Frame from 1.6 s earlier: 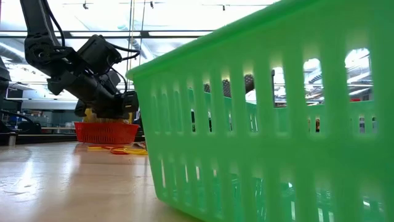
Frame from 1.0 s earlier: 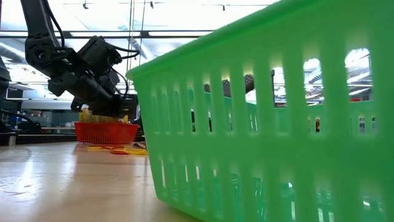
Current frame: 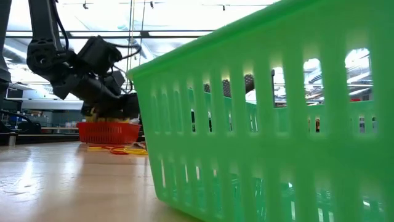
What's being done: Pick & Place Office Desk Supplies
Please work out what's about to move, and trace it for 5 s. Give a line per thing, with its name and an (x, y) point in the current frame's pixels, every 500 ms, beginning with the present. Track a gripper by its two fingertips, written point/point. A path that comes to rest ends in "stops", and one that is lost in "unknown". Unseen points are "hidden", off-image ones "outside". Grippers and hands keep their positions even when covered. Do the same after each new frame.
robot's left gripper: (126, 116)/(137, 116) (145, 85)/(154, 85) (187, 35)/(195, 35) (209, 1)/outside (166, 60)/(147, 52) (167, 46)/(141, 31) (145, 69)/(116, 59) stops
robot's right gripper: (298, 38)/(293, 42) (293, 40)/(290, 43) (283, 46)/(281, 49) (288, 43)/(282, 48) (341, 50)/(313, 65) outside outside outside outside outside outside

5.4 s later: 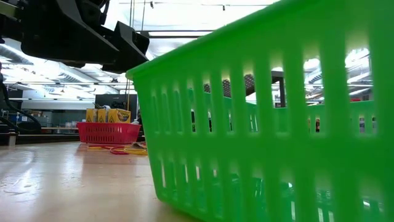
orange cable: hidden hidden (314, 99) (299, 171) (295, 186) stops
yellow cable: hidden hidden hidden hidden hidden hidden hidden hidden (351, 77) (288, 39) (279, 83)
robot's left gripper: (146, 67)/(116, 60) (149, 60)/(120, 52) (149, 59)/(121, 52) (149, 60)/(121, 52) (151, 62)/(123, 55) stops
robot's right gripper: outside outside (310, 82)/(305, 85) (334, 63)/(296, 90) outside outside outside outside (337, 25)/(337, 25) outside outside

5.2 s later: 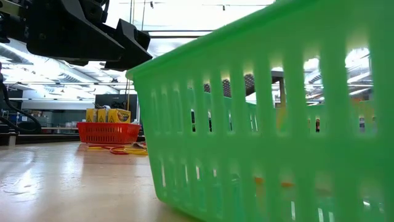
green plastic basket: (277, 120) (277, 120) (277, 120) (277, 120) (312, 130) (336, 137) stops
orange cable: (295, 186) (295, 186) (295, 186) (295, 186) (332, 179) (357, 174) stops
yellow cable: (302, 129) (305, 173) (302, 176) (302, 186) (334, 186) (356, 184) stops
red cable: hidden hidden hidden hidden hidden hidden hidden hidden hidden (363, 32) (311, 17)
robot's right gripper: (284, 2)/(284, 2) (328, 98)/(308, 106) (343, 52)/(299, 79) (367, 75)/(314, 91) outside/(357, 109) outside/(376, 79) outside outside outside outside outside

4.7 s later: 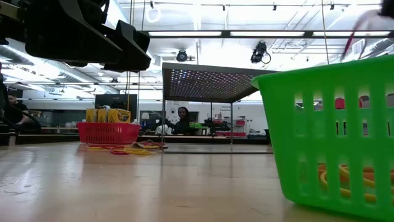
red cable: (363, 32) (276, 7) (345, 127) (344, 179) stops
yellow cable: (135, 151) (135, 151) (135, 151) (135, 151) (135, 151) (135, 151) (135, 151) (140, 144) (147, 132) (154, 120) (197, 65)
robot's left gripper: (148, 65)/(120, 59) (148, 65)/(120, 58) (148, 65)/(120, 59) (148, 66)/(120, 59) (152, 54)/(124, 46) (158, 42)/(132, 32) (141, 116)/(124, 117) (134, 147)/(123, 154) (127, 152)/(127, 153) (151, 105)/(151, 105) (192, 7)/(192, 7)
robot's right gripper: (385, 19)/(385, 19) outside (364, 112)/(364, 112) outside/(352, 119) outside/(254, 22) outside outside/(318, 11) outside/(319, 15) outside/(317, 16) stops

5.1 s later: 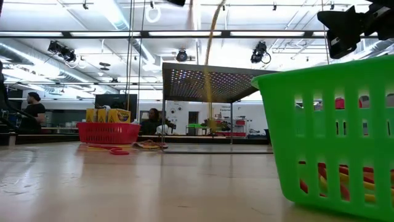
green plastic basket: (336, 137) (336, 137) (336, 137) (336, 137) (336, 137) (324, 127) (306, 136) stops
orange cable: (357, 174) (357, 174) (357, 174) (357, 174) (357, 174) (348, 166) (314, 175) stops
yellow cable: (356, 184) (356, 184) (356, 184) (356, 184) (356, 184) (350, 176) (323, 187) stops
red cable: (344, 180) (344, 180) (344, 180) (344, 180) (344, 180) (328, 175) (294, 175) stops
yellow cable: (208, 52) (200, 15) (237, 37) (305, 70) (347, 141) (355, 168) (320, 177) stops
robot's left gripper: outside outside outside outside (332, 29)/(317, 2) (284, 115)/(258, 100) (257, 73)/(229, 53) (250, 28)/outside (145, 104)/(109, 90) (126, 156)/(111, 159) (117, 160)/(116, 161)
robot's right gripper: outside/(317, 16) outside/(317, 18) (341, 1)/(314, 25) (341, 1)/(314, 25) (341, 1)/(314, 25) (341, 2)/(314, 25) (341, 3)/(314, 26) (341, 6)/(314, 29) (341, 10)/(314, 32) stops

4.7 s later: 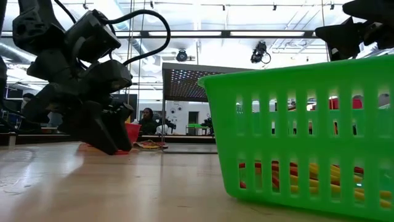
red cable: (115, 150) (115, 149) (133, 113) (155, 51) (199, 26) (259, 34) (326, 90) (314, 176) stops
robot's left gripper: (126, 157)/(112, 161) (120, 153)/(120, 154) (149, 75)/(149, 75) outside outside outside (294, 12)/(292, 11) (288, 43)/(265, 22) (210, 96)/(173, 79) (164, 155)/(131, 147) (158, 141)/(146, 137)
robot's right gripper: (341, 10)/(314, 33) (341, 10)/(314, 33) (341, 10)/(314, 33) (341, 10)/(314, 33) (341, 10)/(314, 33) (340, 11)/(314, 33) (340, 11)/(314, 33) (340, 11)/(314, 33) (340, 14)/(314, 35) (340, 15)/(314, 36) (341, 19)/(315, 40)

